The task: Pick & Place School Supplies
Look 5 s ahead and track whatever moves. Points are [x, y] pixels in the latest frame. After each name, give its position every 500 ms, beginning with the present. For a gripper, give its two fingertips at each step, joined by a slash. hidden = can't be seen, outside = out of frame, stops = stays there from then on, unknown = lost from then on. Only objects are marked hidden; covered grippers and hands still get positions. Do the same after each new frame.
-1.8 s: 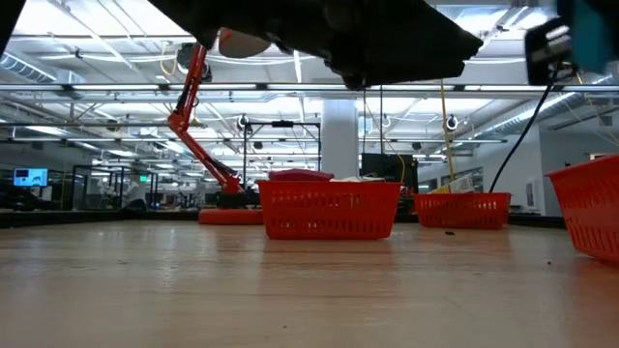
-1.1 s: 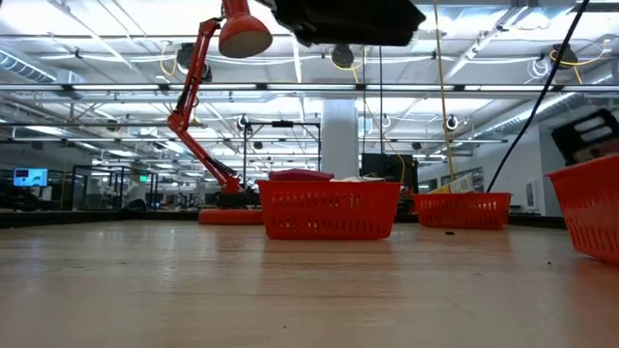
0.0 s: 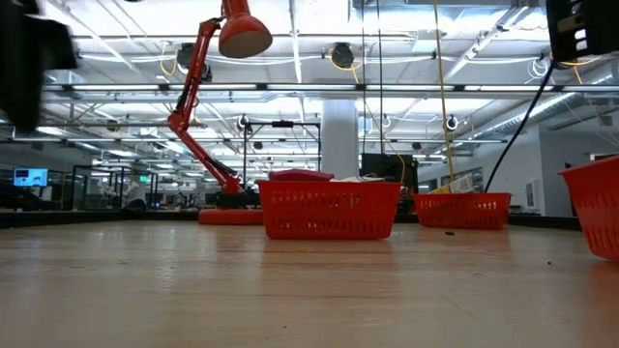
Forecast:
blue eraser: hidden hidden hidden hidden [100, 244] [223, 234] [216, 242] [208, 250] [209, 250] [218, 248] [247, 248]
robot's left gripper: [48, 130]/[21, 103] outside outside outside outside [237, 149]/[237, 149] [188, 216]/[185, 213] [225, 222]/[206, 219] [218, 263]/[208, 267] [228, 260]/[227, 261] [302, 205]/[302, 205]
robot's right gripper: outside/[598, 39] outside outside outside outside outside/[543, 60] [603, 68]/[526, 88] [605, 87]/[528, 104] [604, 91]/[529, 107] [602, 86]/[528, 105] [601, 83]/[527, 103]

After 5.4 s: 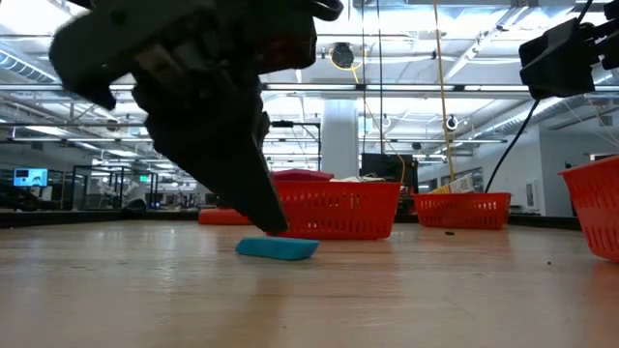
blue eraser: [278, 248] [282, 241] [293, 237] [332, 143] [400, 7] [422, 16] [427, 22] [430, 21] [432, 18] [431, 27] [441, 42]
robot's left gripper: [289, 227]/[289, 227] [280, 237]/[259, 250] [290, 279]/[281, 290] [345, 165]/[345, 166] outside outside [443, 9]/[446, 6] [442, 11]/[445, 8] [446, 1]/outside outside [441, 6]/outside
robot's right gripper: [593, 85]/[523, 104] [595, 87]/[524, 106] [594, 93]/[525, 112] [592, 88]/[523, 109] [542, 15]/[494, 45] [467, 7]/[434, 31] outside/[417, 18] [433, 10]/[419, 22] [417, 31]/[415, 32] [415, 37]/[413, 39] [423, 47]/[421, 48]

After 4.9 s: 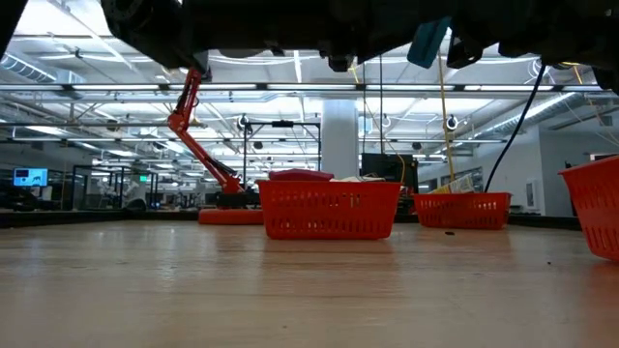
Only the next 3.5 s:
blue eraser: [430, 36] [486, 68] [567, 26] hidden hidden hidden hidden hidden
robot's left gripper: [445, 6]/outside [393, 5]/outside [357, 65]/[368, 63] [337, 92]/[349, 94] [336, 91]/[348, 93] [276, 10]/[279, 3] [79, 2]/outside [57, 45]/[28, 12]
robot's right gripper: [420, 45]/[418, 46] [467, 50]/[466, 50] outside outside outside outside outside outside/[595, 13]

